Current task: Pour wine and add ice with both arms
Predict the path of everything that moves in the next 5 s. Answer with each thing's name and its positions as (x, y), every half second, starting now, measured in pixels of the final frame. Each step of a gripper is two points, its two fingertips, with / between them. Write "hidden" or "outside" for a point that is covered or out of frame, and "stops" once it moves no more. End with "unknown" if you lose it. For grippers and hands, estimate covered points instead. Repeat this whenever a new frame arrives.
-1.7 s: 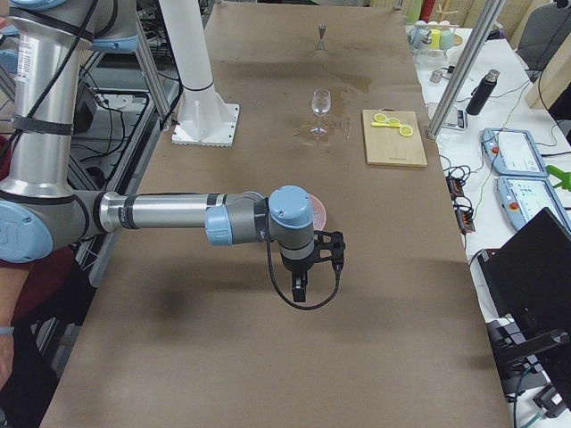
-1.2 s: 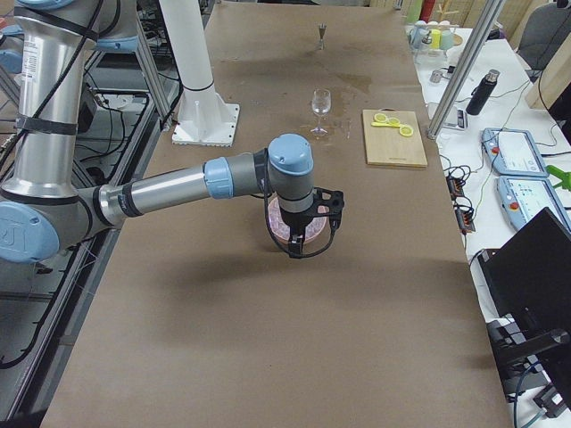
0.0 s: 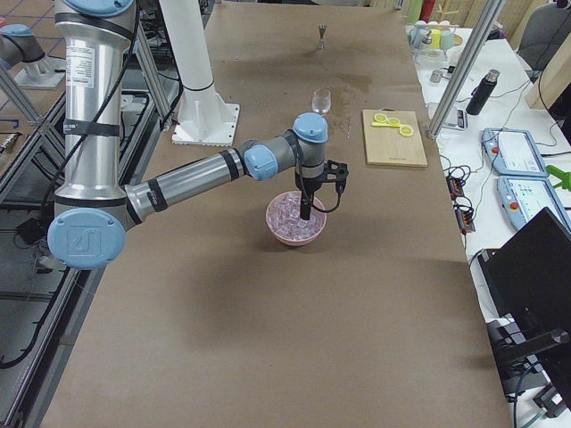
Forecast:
robot's left gripper: outside outside outside outside outside outside outside outside/(299, 1) outside/(304, 5) (313, 3)/(308, 9) (312, 15)/(303, 21)
robot's right gripper: (309, 196)/(306, 219) (306, 198)/(302, 220) (305, 208)/(300, 230) (303, 211)/(297, 232) (300, 213)/(296, 230) (298, 213)/(294, 229) stops

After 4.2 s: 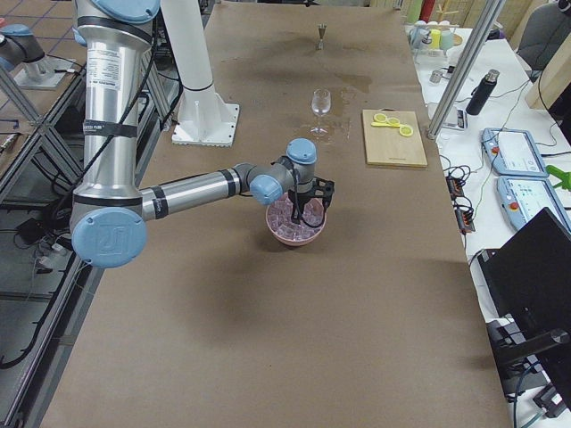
robot's left gripper: (312, 1)/(307, 7) (313, 8)/(306, 14) (310, 19)/(301, 23) (311, 20)/(300, 25) (315, 21)/(305, 27) (314, 24)/(304, 29) (315, 26)/(304, 31) (319, 29)/(309, 35) (320, 33)/(310, 39) stops

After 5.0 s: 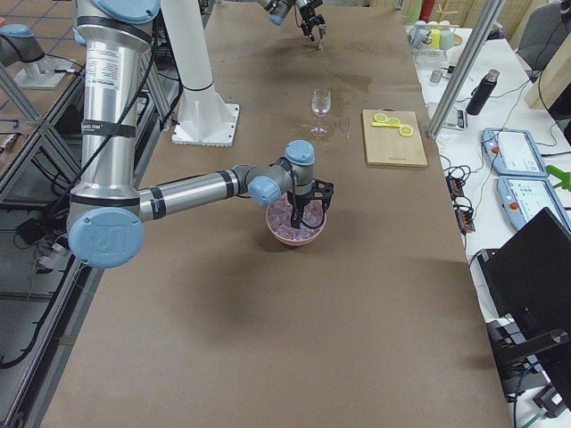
clear ice cube: (302, 223) (302, 223) (302, 223) (302, 223) (302, 223) (302, 222) (303, 221) (302, 210) (304, 207) (306, 203) (308, 199)
robot's right gripper: (301, 213)/(297, 228) (303, 216)/(300, 229) (302, 218)/(300, 229) (303, 220)/(300, 230) (303, 221)/(302, 226) (304, 219)/(303, 224) (307, 217)/(306, 222) (306, 206)/(304, 211) (307, 204)/(306, 209) (311, 197)/(310, 202) (311, 192)/(311, 198)

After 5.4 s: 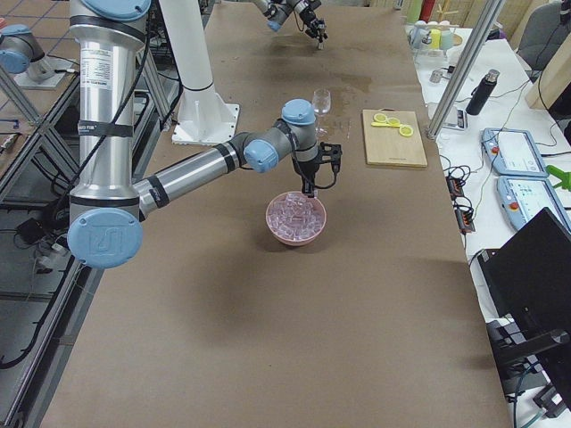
steel jigger: (321, 37) (321, 37) (322, 36) (323, 35) (325, 35) (329, 35) (337, 36) (345, 38) (347, 41) (350, 43) (351, 45)
robot's left gripper: (325, 39)/(320, 42) (325, 39)/(321, 42) (324, 40)/(322, 42) (324, 40)/(322, 42) (326, 39)/(324, 41) (329, 39)/(327, 40) (337, 41)/(335, 42) (348, 43)/(346, 44) (356, 42)/(355, 43) (355, 45)/(354, 45) (353, 50)/(351, 51)

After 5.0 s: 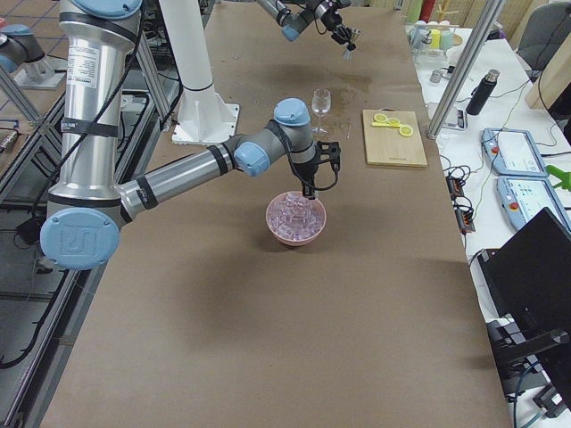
steel jigger: (352, 45) (348, 51) (345, 57) (341, 64) (333, 69) (332, 71) (332, 72) (331, 73) stops
robot's left gripper: (354, 49)/(351, 50) (350, 56)/(348, 58) (347, 65)/(344, 67) (345, 69)/(342, 71) (339, 74)/(335, 77) (333, 78)/(329, 81) (334, 75)/(330, 79) (337, 77)/(333, 80) stops

